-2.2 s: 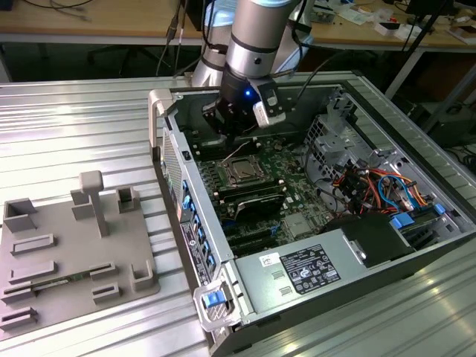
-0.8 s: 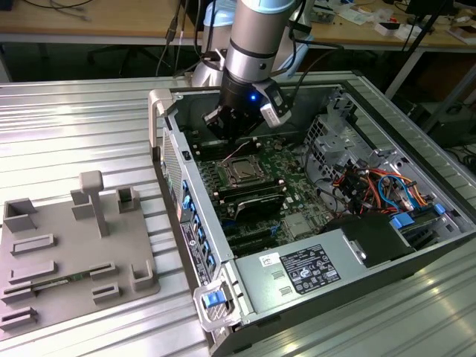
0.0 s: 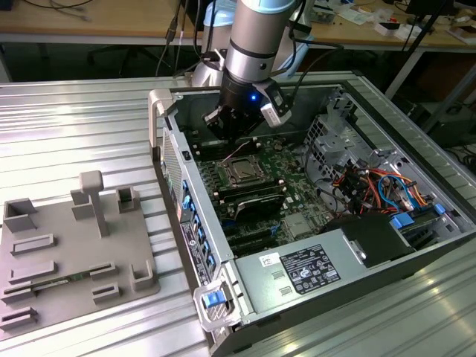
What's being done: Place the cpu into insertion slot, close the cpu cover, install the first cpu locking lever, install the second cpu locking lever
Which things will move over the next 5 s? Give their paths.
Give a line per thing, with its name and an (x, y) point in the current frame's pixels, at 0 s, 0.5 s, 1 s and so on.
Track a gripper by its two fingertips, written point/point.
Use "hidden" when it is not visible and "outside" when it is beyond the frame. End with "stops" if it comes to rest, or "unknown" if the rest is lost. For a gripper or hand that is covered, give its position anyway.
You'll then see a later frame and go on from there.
gripper: (230, 147)/(230, 147) (230, 147)/(230, 147) (230, 147)/(230, 147) (232, 147)/(232, 147) (235, 146)/(235, 146) (238, 145)/(237, 145) (237, 144)/(237, 144) (240, 144)/(240, 144) (243, 144)/(243, 144) (246, 145)/(245, 145) (246, 147)/(246, 147)

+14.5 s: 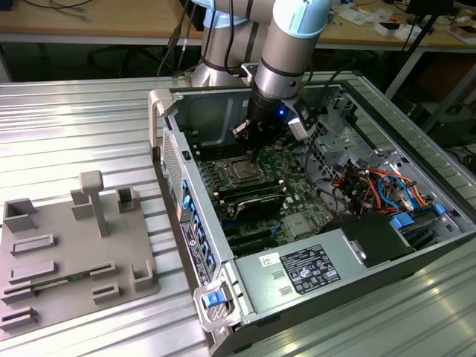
gripper: (253, 155)/(253, 156) (254, 155)/(254, 155) (255, 155)/(255, 155) (256, 156)/(256, 156) (257, 157)/(257, 157) (258, 160)/(258, 160) (259, 160)/(258, 160) (259, 159)/(259, 159) (261, 161)/(261, 161) (264, 164)/(264, 164) (266, 167)/(266, 167)

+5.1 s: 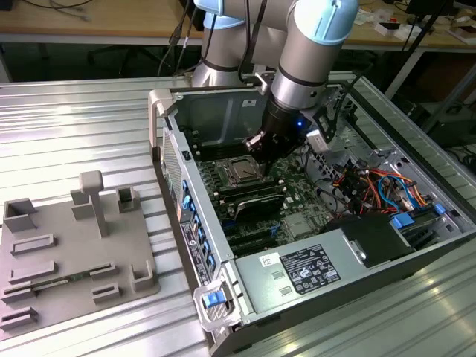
gripper: (266, 168)/(266, 168) (265, 171)/(265, 171) (262, 172)/(261, 172) (257, 173)/(256, 173) (250, 176)/(250, 176) (245, 178)/(245, 178) (244, 178)/(243, 178) (242, 179)/(241, 179) (239, 180)/(239, 181) (237, 180)/(237, 180) (241, 178)/(241, 178)

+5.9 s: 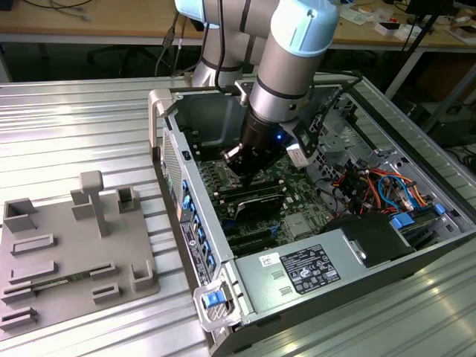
gripper: (248, 180)/(247, 181) (249, 176)/(249, 176) (257, 171)/(257, 171) (257, 170)/(256, 170) (255, 170)/(255, 170) (252, 172)/(252, 172) (248, 174)/(248, 174) (246, 176)/(246, 176) (245, 178)/(245, 178) (242, 180)/(241, 180) (239, 181)/(239, 181)

